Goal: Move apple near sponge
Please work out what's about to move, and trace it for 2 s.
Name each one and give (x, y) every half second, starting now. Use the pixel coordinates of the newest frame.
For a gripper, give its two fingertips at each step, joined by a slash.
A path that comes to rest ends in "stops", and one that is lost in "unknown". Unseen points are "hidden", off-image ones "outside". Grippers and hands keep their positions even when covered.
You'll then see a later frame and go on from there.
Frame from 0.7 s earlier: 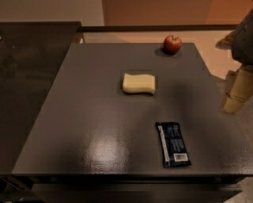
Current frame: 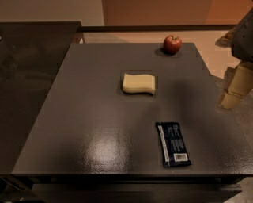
robot gripper: (225, 107)/(221, 107) (224, 89)/(219, 91) (222, 70)/(217, 75) (223, 53)/(217, 58) (224, 36)/(218, 42)

